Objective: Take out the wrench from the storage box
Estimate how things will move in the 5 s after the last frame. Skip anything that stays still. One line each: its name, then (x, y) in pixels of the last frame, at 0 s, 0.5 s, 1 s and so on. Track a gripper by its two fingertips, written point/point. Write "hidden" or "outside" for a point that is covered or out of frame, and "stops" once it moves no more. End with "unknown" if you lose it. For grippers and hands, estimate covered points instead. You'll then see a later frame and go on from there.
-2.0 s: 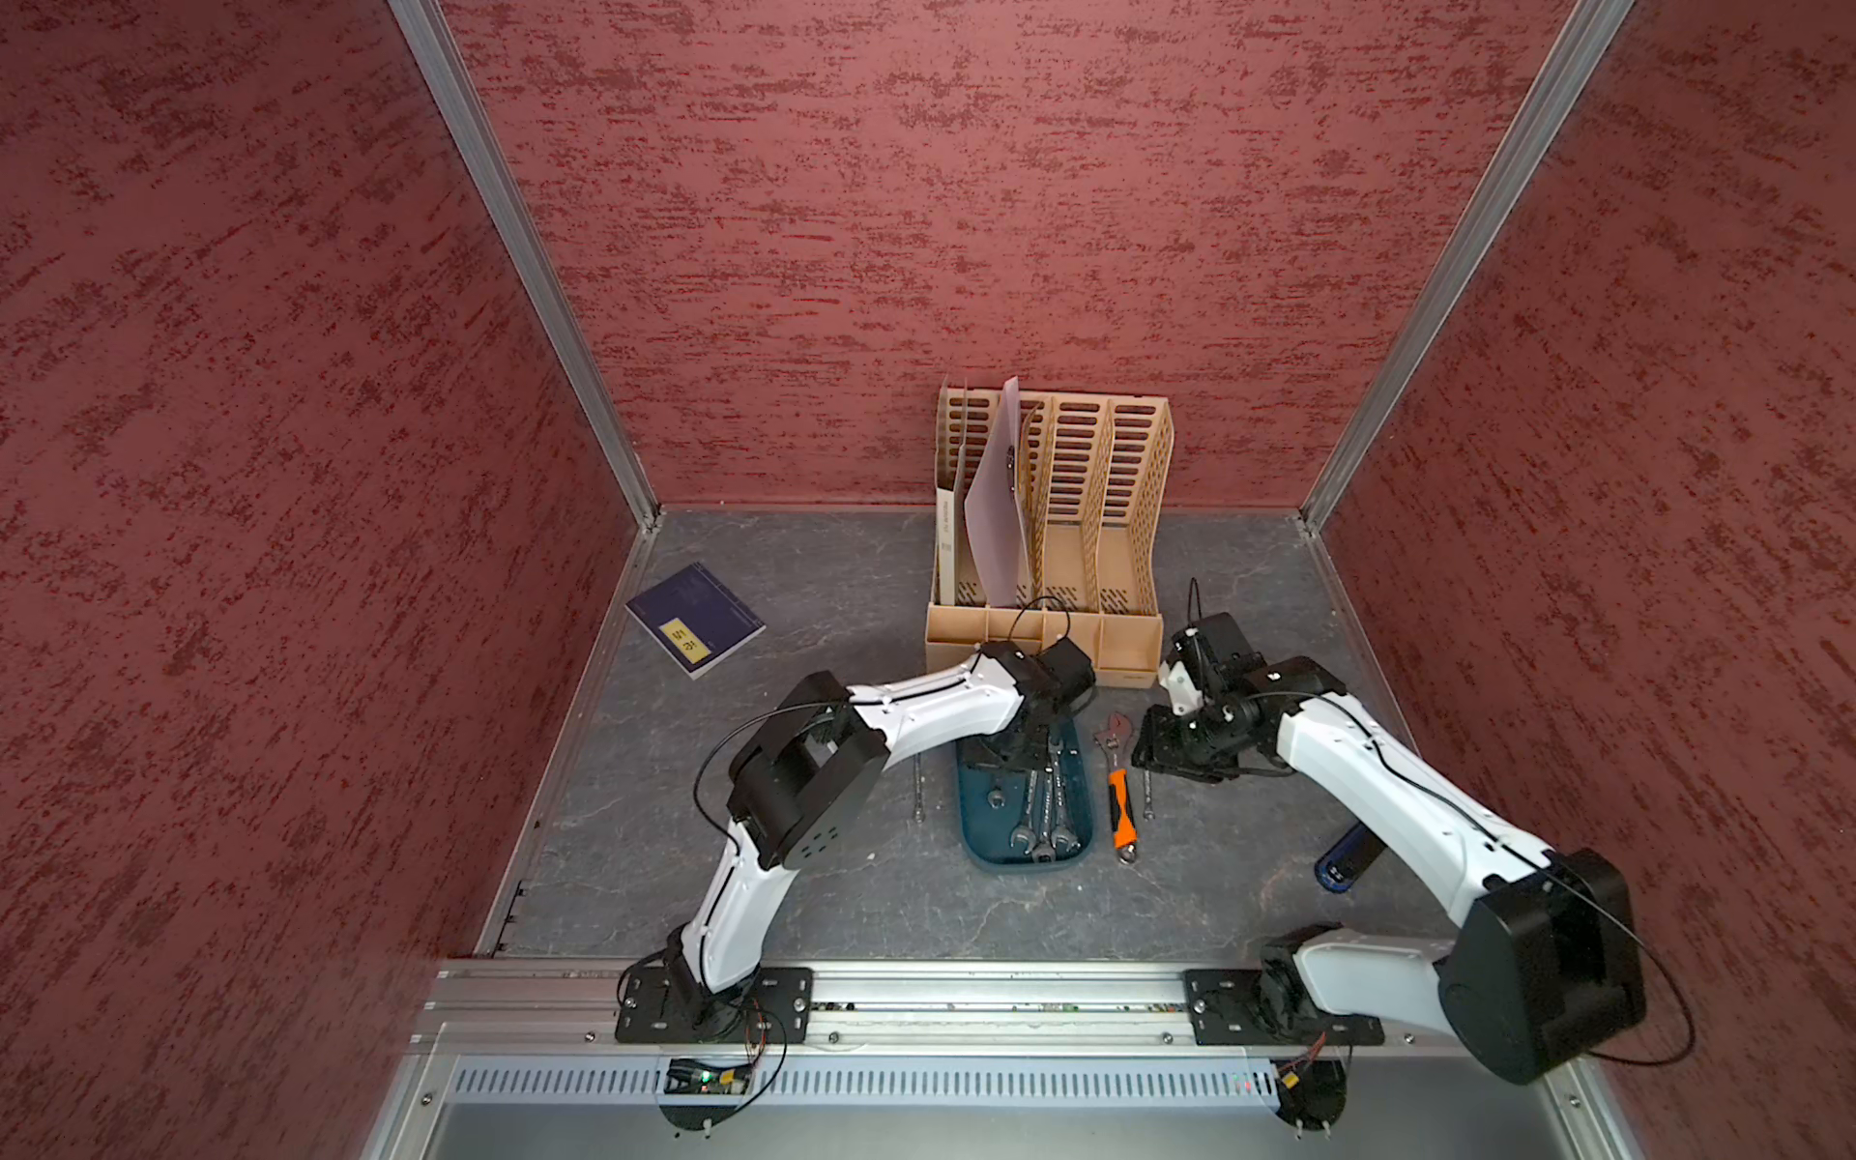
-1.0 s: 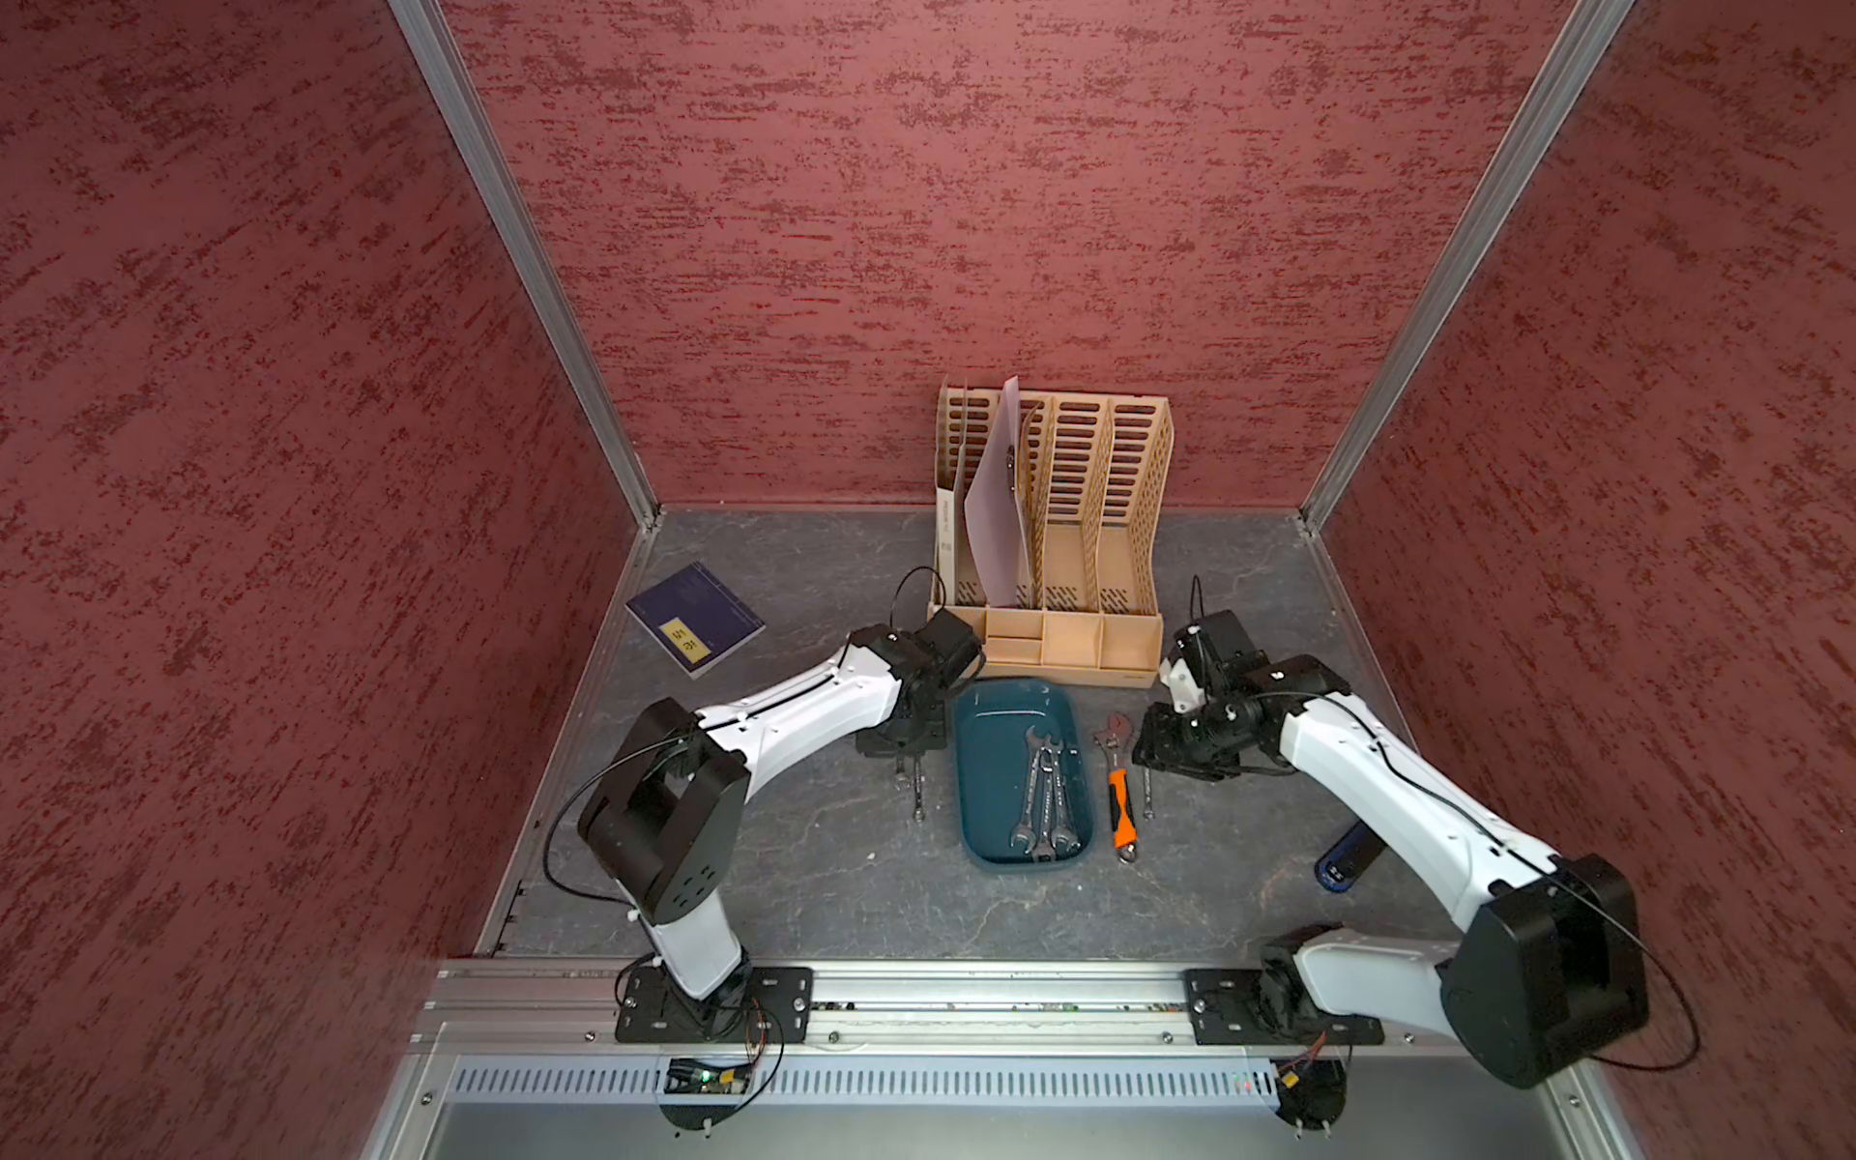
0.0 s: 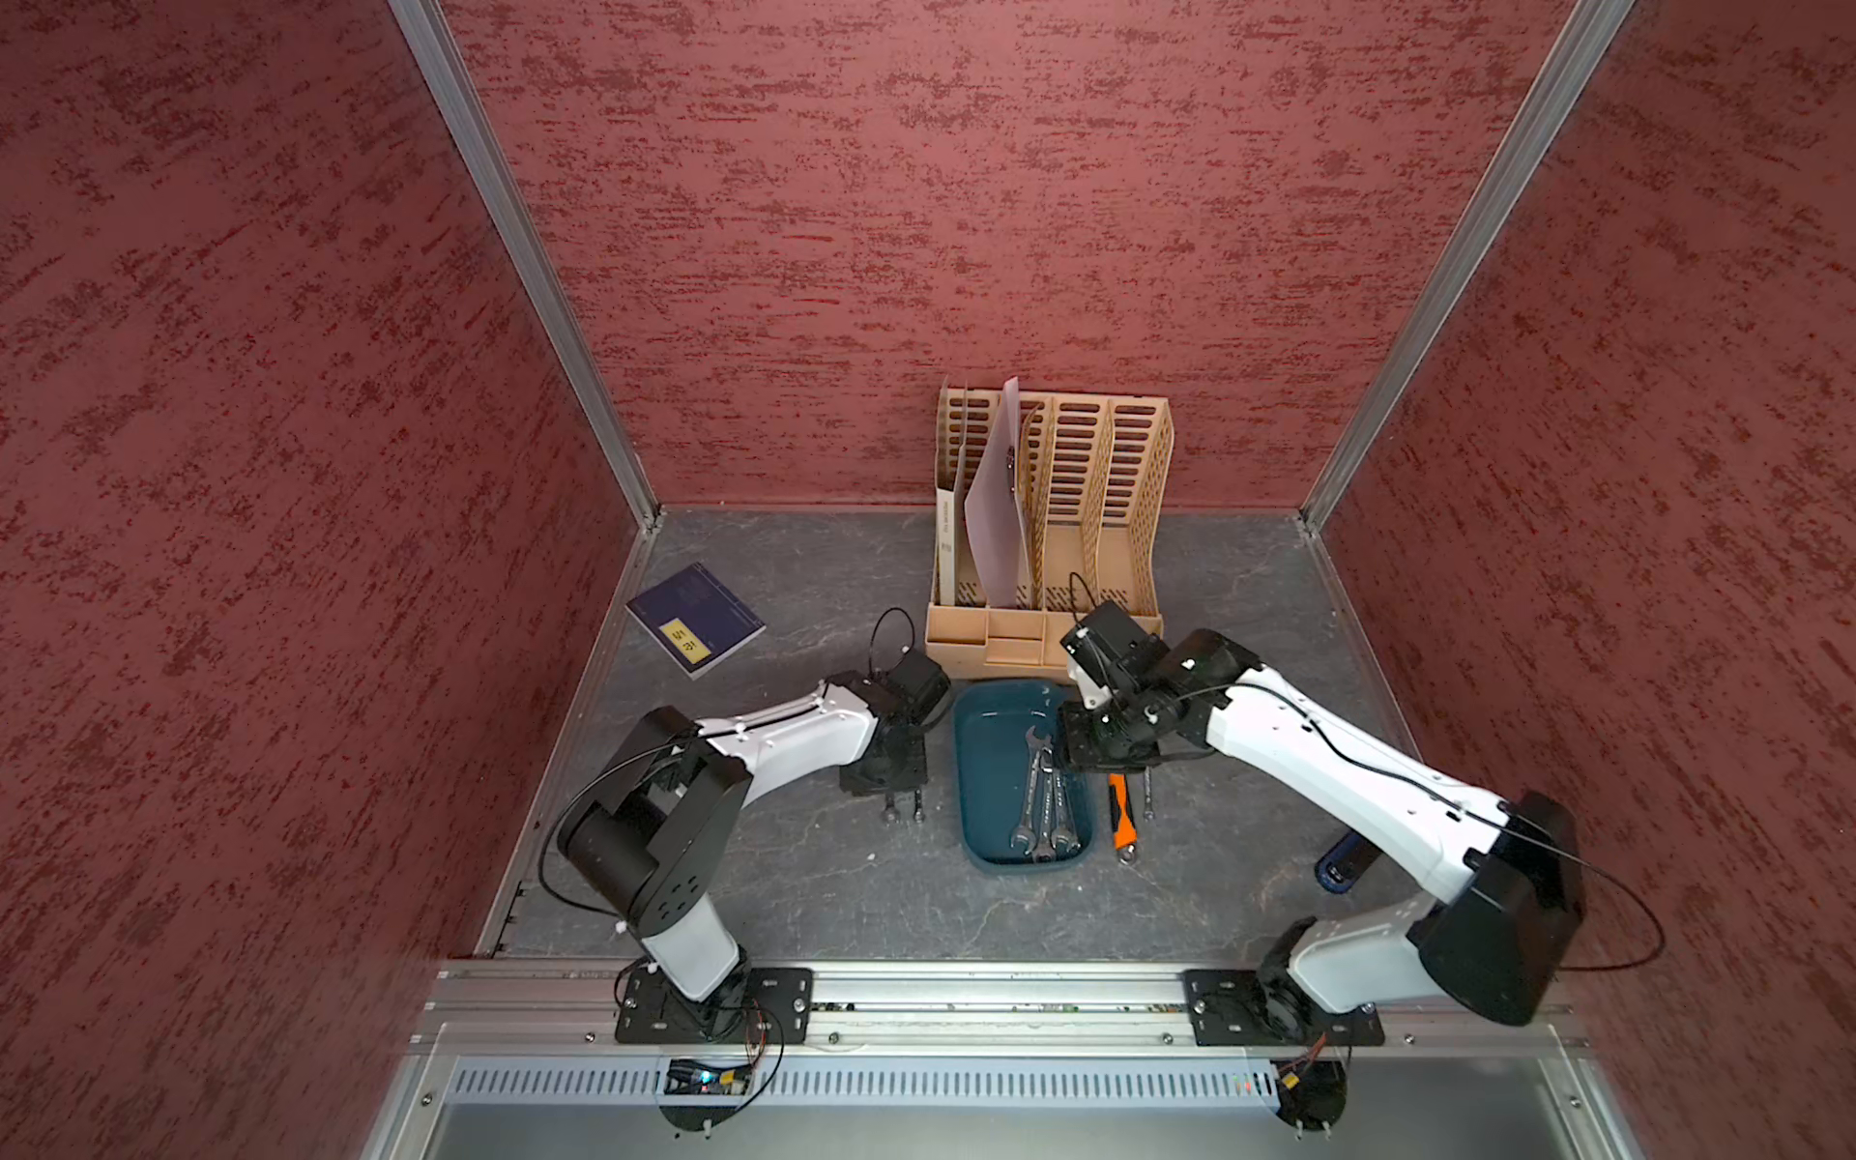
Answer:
large silver wrench: (1027, 795) (1027, 795) (1027, 795) (1025, 795) (1020, 793) (1020, 792) (1022, 780) (1045, 752) (1105, 745) (1177, 786) (1197, 795)
robot's right gripper: (1056, 761)/(1086, 761) (1022, 787)/(1050, 785) (1013, 781)/(1039, 779) (1013, 782)/(1039, 780) (1003, 780)/(1026, 776) (1010, 779)/(1023, 777) (1011, 777)/(1022, 775) (1020, 729)/(1032, 727) (1114, 717)/(1127, 715) (1167, 760)/(1182, 760) (1180, 783)/(1205, 786)

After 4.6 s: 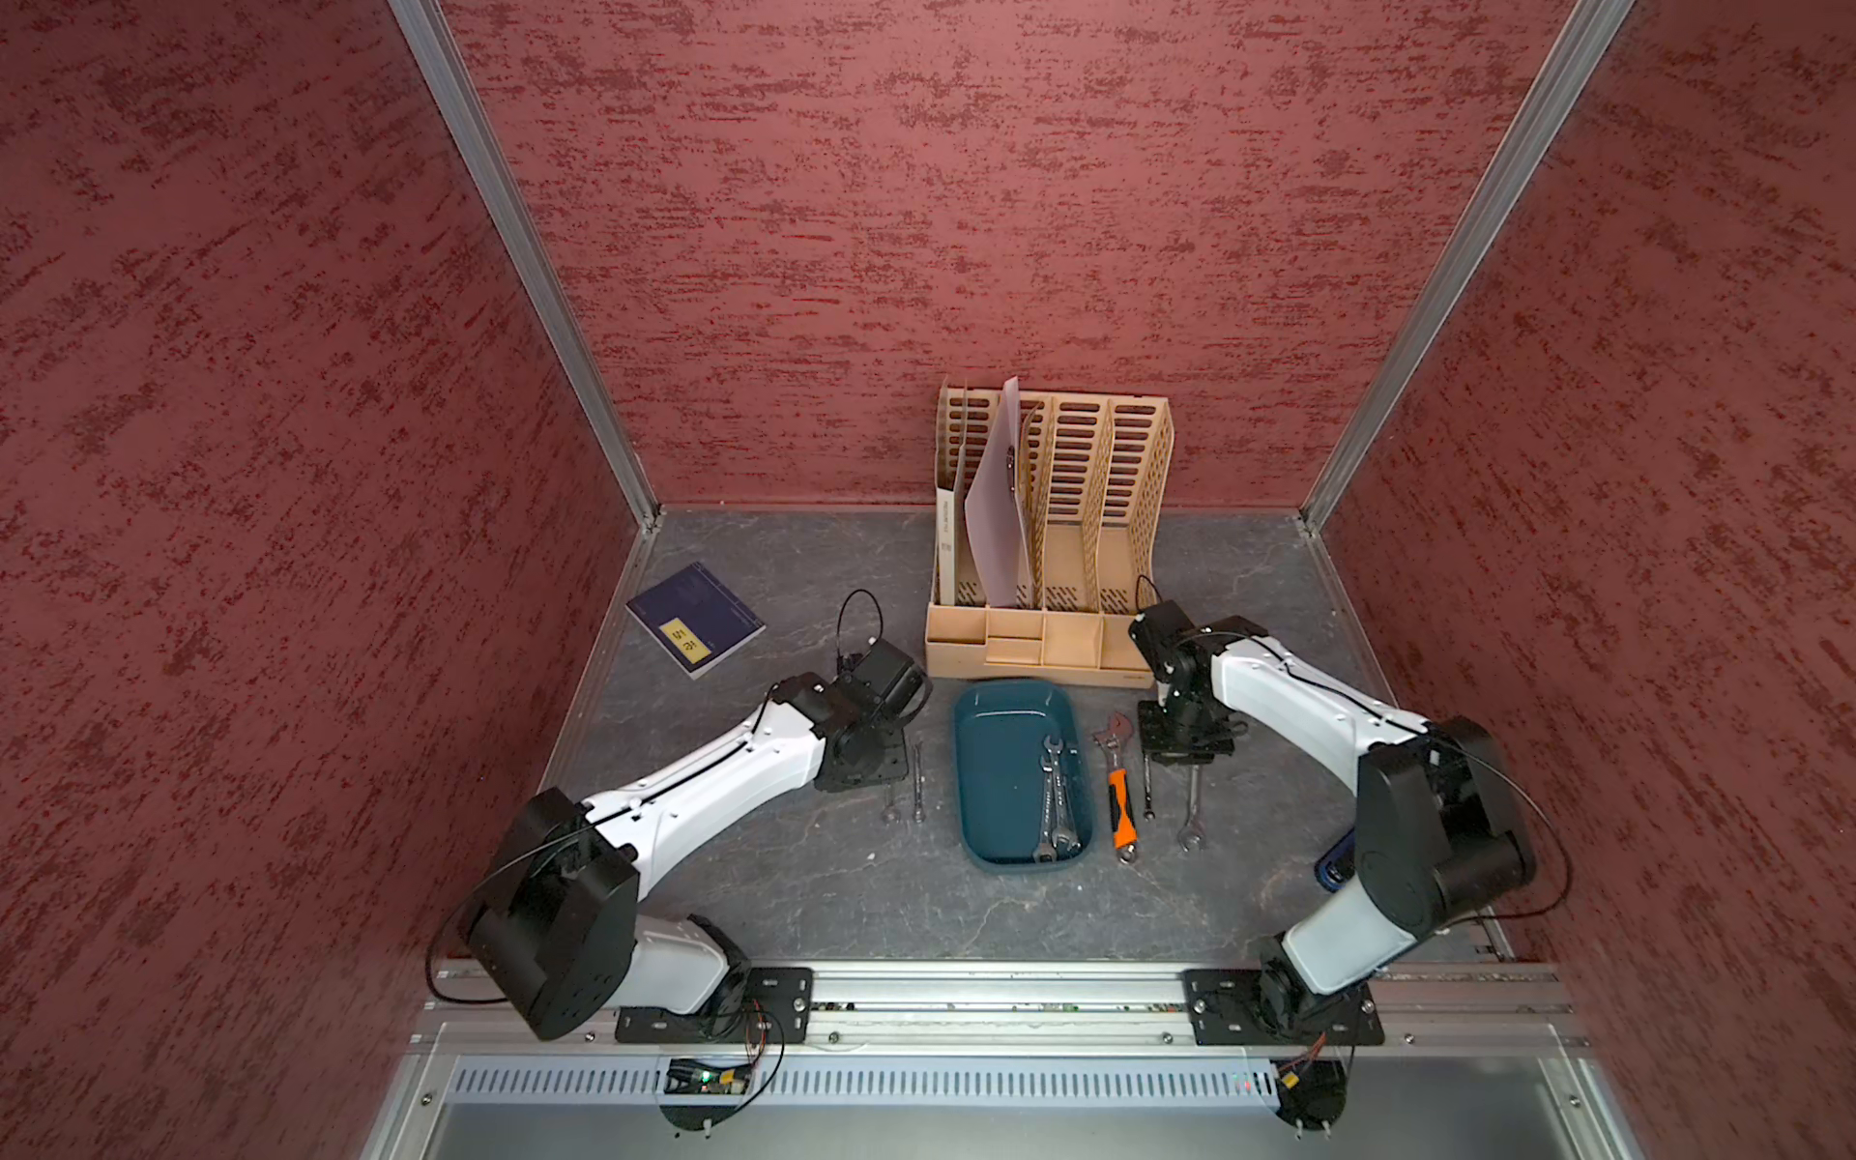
medium silver wrench: (1047, 809) (1047, 809) (1047, 809) (1047, 809) (1047, 809) (1047, 809) (1047, 809) (1047, 809) (1027, 809) (1006, 803) (1006, 797)
small silver wrench: (1053, 789) (1053, 789) (1053, 789) (1053, 789) (1053, 789) (1053, 789) (1053, 789) (1053, 789) (1032, 795) (1015, 793) (1016, 788)
large silver wrench: (1061, 795) (1061, 795) (1061, 795) (1061, 795) (1061, 795) (1061, 795) (1061, 795) (1061, 795) (1032, 792) (1001, 797) (1003, 797)
robot's left gripper: (857, 770)/(890, 764) (864, 771)/(896, 766) (867, 770)/(900, 766) (874, 763)/(906, 758) (916, 748)/(951, 747) (988, 748)/(1023, 748) (1023, 771)/(1067, 771) (1025, 785)/(1074, 787) (995, 775)/(1024, 775) (1004, 765)/(1017, 765) (1007, 744)/(1026, 746)
robot's right gripper: (1167, 760)/(1181, 760) (1187, 789)/(1214, 794) (1180, 777)/(1201, 783) (1164, 774)/(1181, 777) (1153, 763)/(1185, 769) (1159, 715)/(1191, 724) (1153, 722)/(1185, 731) stops

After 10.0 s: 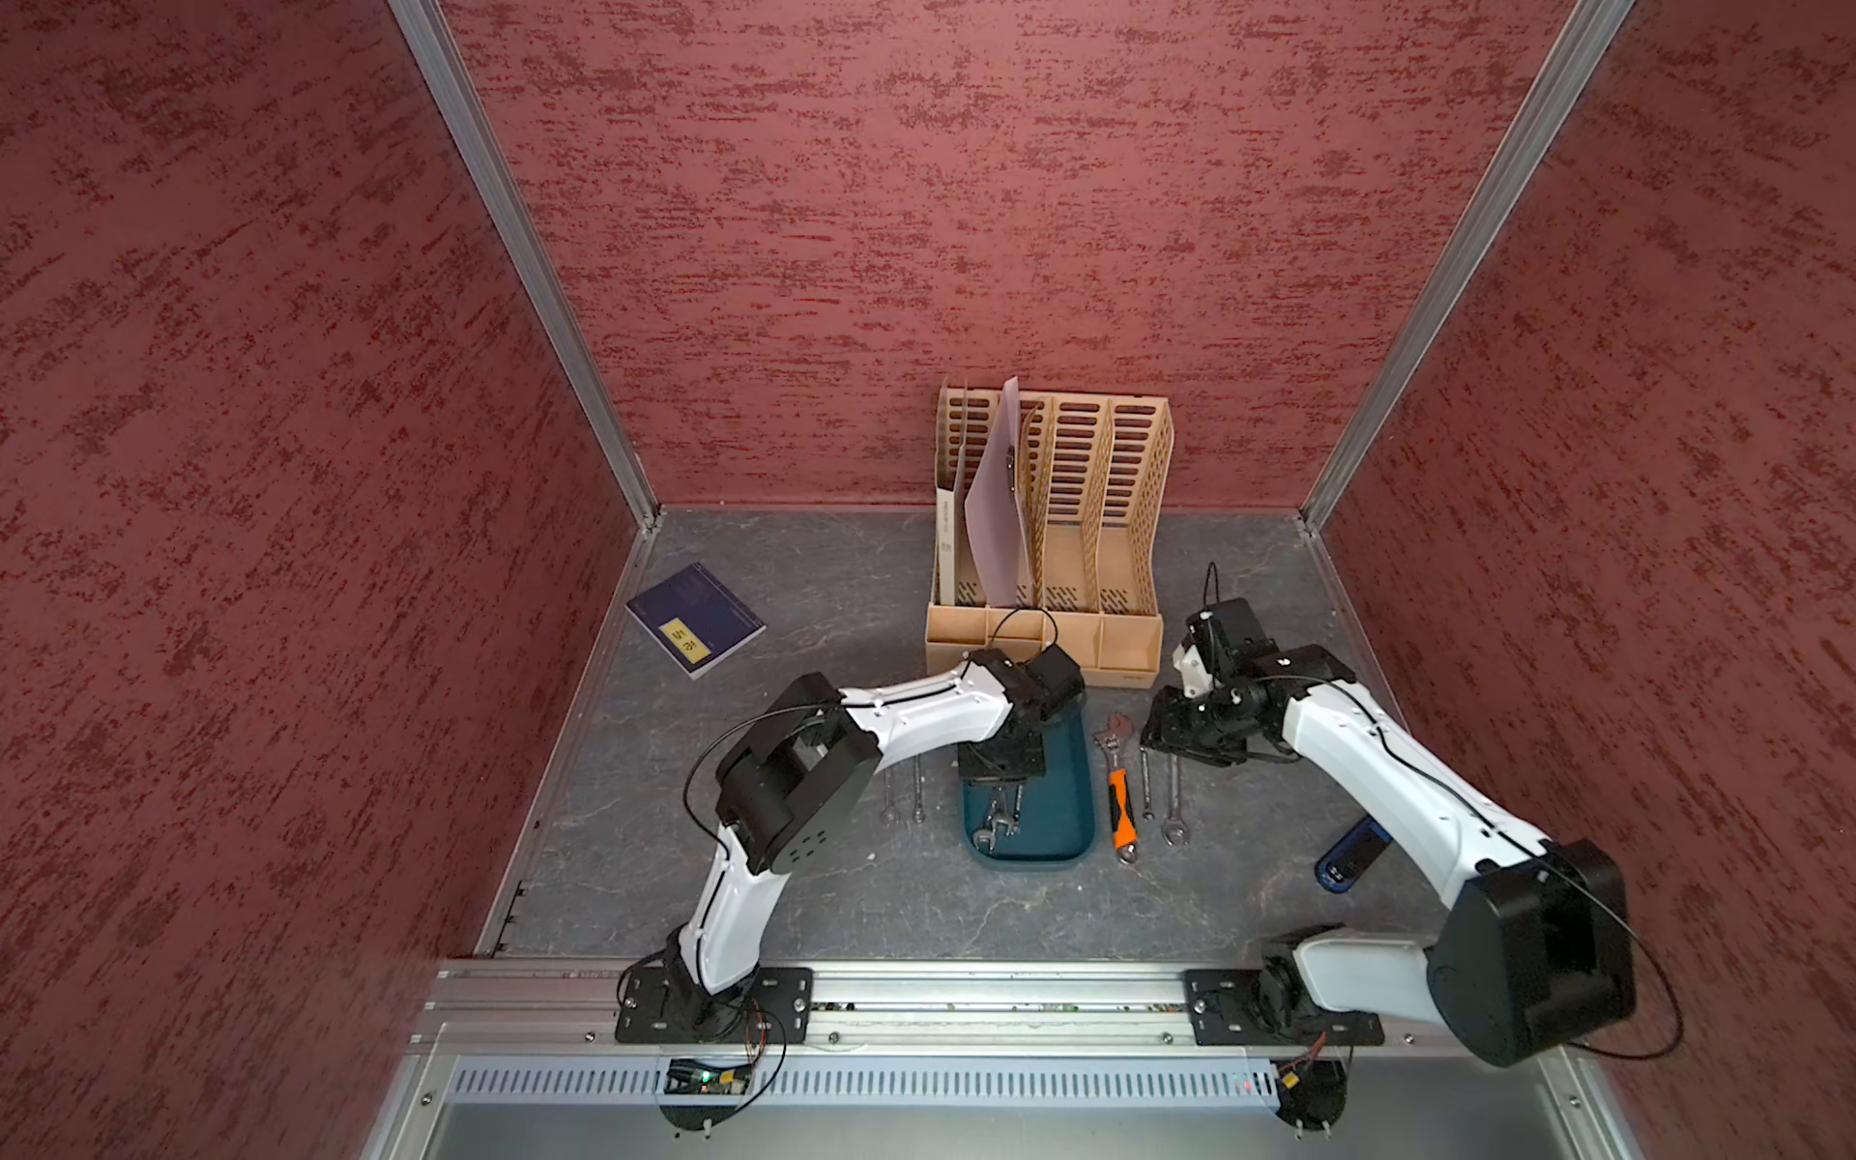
medium silver wrench: (1003, 792) (1000, 771) (962, 746) (867, 783) stops
robot's left gripper: (995, 779)/(1004, 778) (1003, 754)/(1012, 754) (945, 718)/(954, 717) (864, 780)/(873, 779) (868, 778)/(877, 778) (844, 771)/(869, 766) (828, 751)/(855, 743) stops
robot's right gripper: (1141, 740)/(1173, 748) (1141, 740)/(1173, 748) (1139, 741)/(1170, 749) (1114, 742)/(1146, 748) (1057, 757)/(1090, 759) (1021, 797)/(1054, 796) (1012, 800)/(1041, 799) (1015, 791)/(1029, 790) (1021, 790)/(1027, 790) (1026, 767)/(1031, 766) (1021, 769)/(1040, 767)

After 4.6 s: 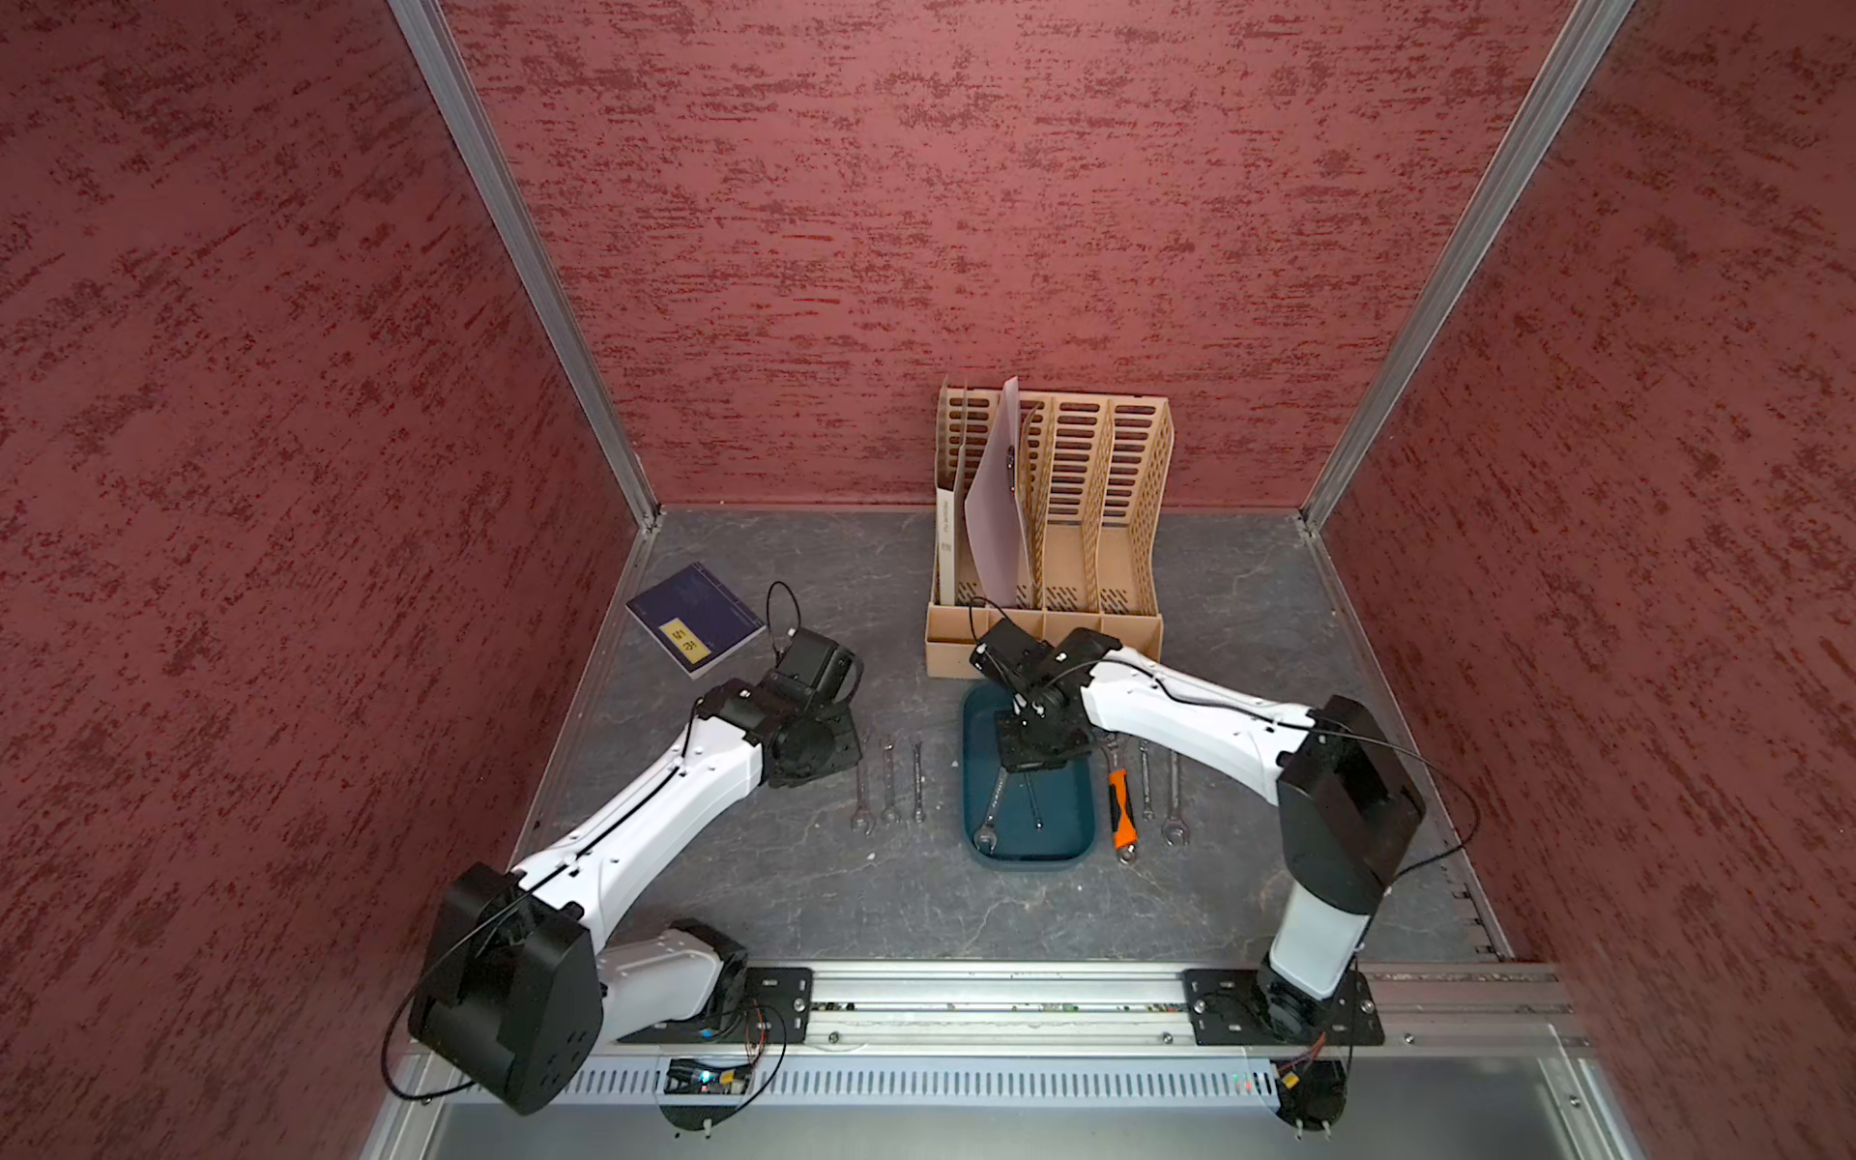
small silver wrench: (1032, 795) (1035, 793) (1037, 792) (1045, 784) (1057, 771) (1103, 756) (1151, 760) stops
robot's left gripper: (820, 760)/(847, 751) (820, 760)/(846, 750) (820, 760)/(847, 751) (821, 760)/(848, 751) (819, 760)/(846, 751) (816, 762)/(843, 753) (814, 763)/(841, 754) (846, 750)/(874, 743) (971, 746)/(1001, 746) (994, 766)/(1022, 769) (996, 784)/(1011, 786)
robot's right gripper: (1026, 760)/(1032, 760) (1024, 779)/(1044, 776) (1030, 795)/(1052, 792) (1034, 793)/(1044, 792) (1047, 773)/(1055, 773) (1097, 724)/(1106, 724) (1154, 759)/(1162, 760) stops

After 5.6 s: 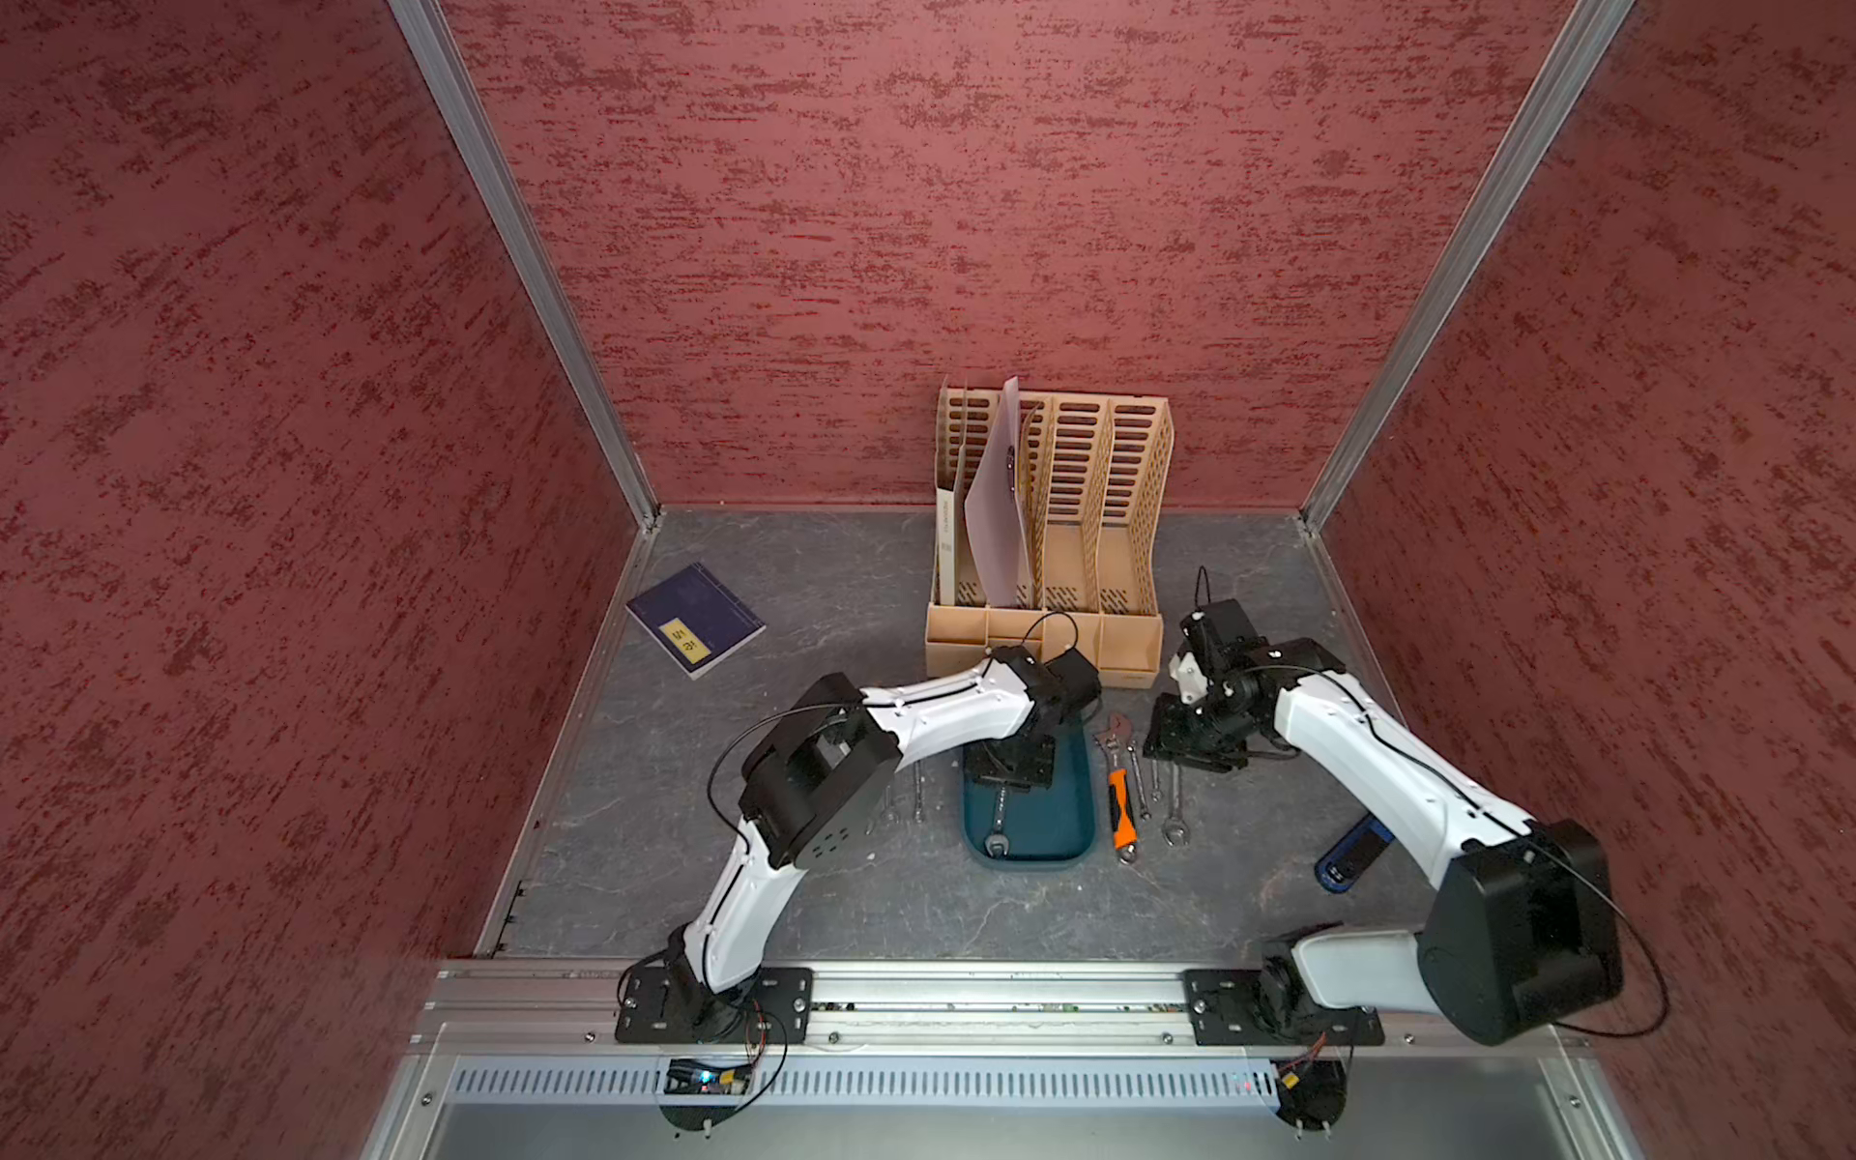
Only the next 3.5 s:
large silver wrench: (1003, 800) (995, 745) (894, 750) (838, 771) stops
robot's left gripper: (1000, 784)/(1009, 786) (991, 722)/(1000, 723) (868, 740)/(877, 739) (839, 764)/(848, 762) (825, 754)/(845, 753) (760, 696)/(818, 678) (682, 701)/(752, 674) (688, 670)/(754, 651)
robot's right gripper: (1146, 752)/(1176, 759) (1147, 751)/(1177, 758) (1147, 751)/(1177, 758) (1147, 751)/(1177, 758) (1152, 730)/(1185, 739) (1180, 669)/(1255, 682) (1176, 656)/(1249, 658) (1190, 643)/(1259, 647)

